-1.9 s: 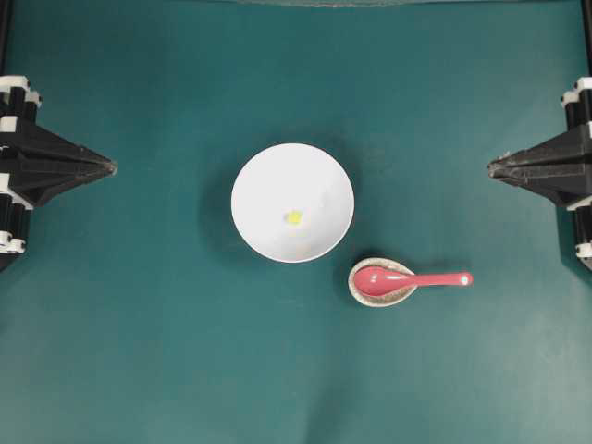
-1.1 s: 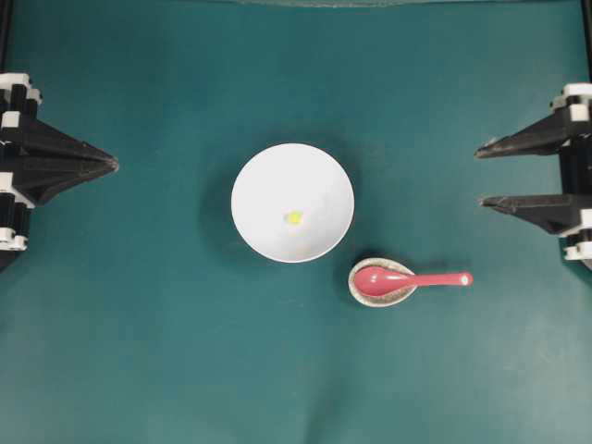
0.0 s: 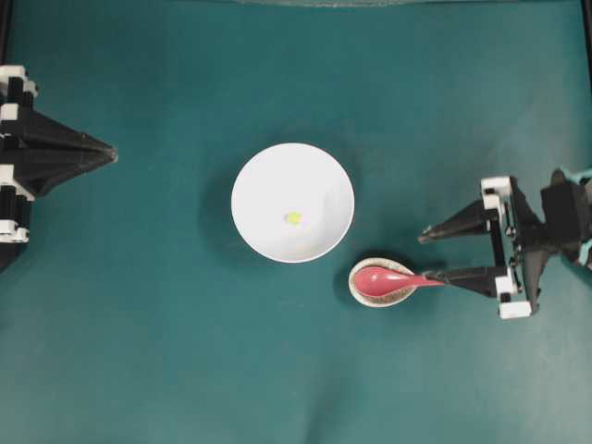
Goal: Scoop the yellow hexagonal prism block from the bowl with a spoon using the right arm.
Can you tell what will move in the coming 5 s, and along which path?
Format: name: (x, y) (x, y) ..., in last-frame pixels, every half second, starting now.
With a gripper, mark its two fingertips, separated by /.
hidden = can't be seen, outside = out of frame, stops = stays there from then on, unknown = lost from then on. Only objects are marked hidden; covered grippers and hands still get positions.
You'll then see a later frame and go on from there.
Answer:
red spoon: (410, 280) (410, 280) (410, 280) (410, 280) (410, 280) (410, 280) (410, 280) (410, 280) (404, 258) (380, 212) (348, 192)
robot's right gripper: (435, 287)/(427, 228) (435, 305)/(430, 248) (430, 307)/(426, 252) (431, 307)/(427, 252) (431, 304)/(428, 255) (431, 303)/(428, 257) (430, 297)/(427, 264) (433, 299)/(429, 266) (431, 282)/(427, 247) (408, 215)/(410, 182) (361, 202)/(365, 173)

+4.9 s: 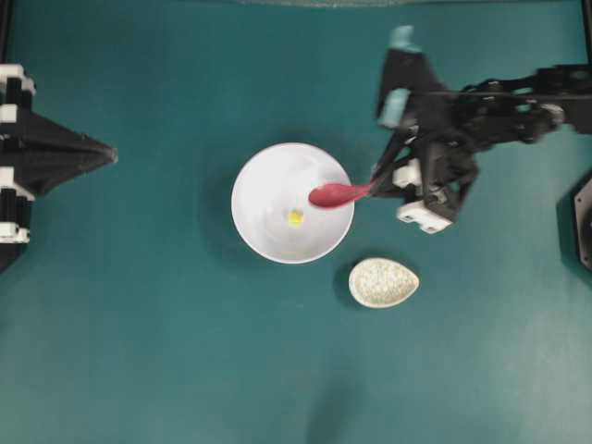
red spoon: (352, 191) (331, 193) (337, 202) (330, 204) (322, 204) (310, 202) (302, 205) (295, 198) (299, 197) (311, 201) (323, 204)
yellow hexagonal block: (294, 217) (294, 217) (294, 217) (289, 215) (282, 213) (269, 209) (276, 208) (288, 205) stops
robot's right gripper: (372, 201)/(376, 171) (350, 201)/(355, 172) (355, 210)/(359, 181) (352, 217)/(356, 188) (338, 214)/(342, 186) (320, 210)/(325, 181) (313, 216)/(317, 186) (306, 202)/(310, 172) (314, 199)/(317, 168) (343, 209)/(346, 178) (342, 212)/(345, 181)

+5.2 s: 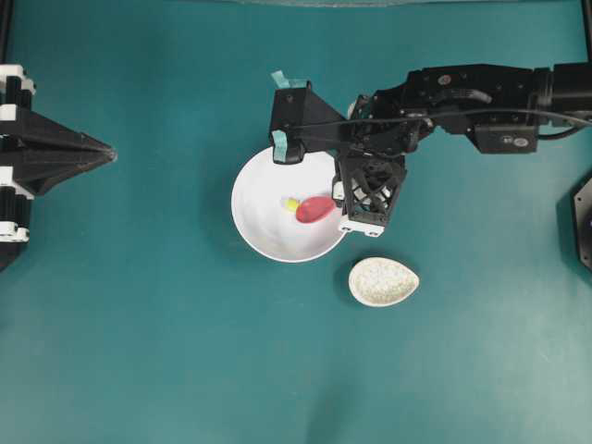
red spoon: (327, 205) (308, 196) (292, 186) (288, 194) (296, 191) (305, 189) (311, 189) (318, 187) (326, 181) (328, 183) (328, 186)
yellow hexagonal block: (291, 204) (271, 196) (256, 189) (255, 194) (260, 190) (265, 187) (269, 187) (274, 184) (285, 179) (288, 181) (289, 184)
robot's left gripper: (103, 148)/(103, 165) (103, 148)/(103, 165) (102, 148)/(102, 164) (102, 147)/(102, 163) (101, 154)/(100, 170) (96, 152)/(95, 168) (88, 149)/(87, 166) stops
robot's right gripper: (338, 211)/(341, 180) (317, 201)/(321, 171) (302, 190)/(306, 159) (303, 203)/(306, 172) (312, 209)/(316, 177) (321, 207)/(324, 173) (330, 209)/(332, 172) (343, 207)/(343, 167) (350, 204)/(350, 163) (352, 205)/(352, 163) (353, 208)/(352, 167)

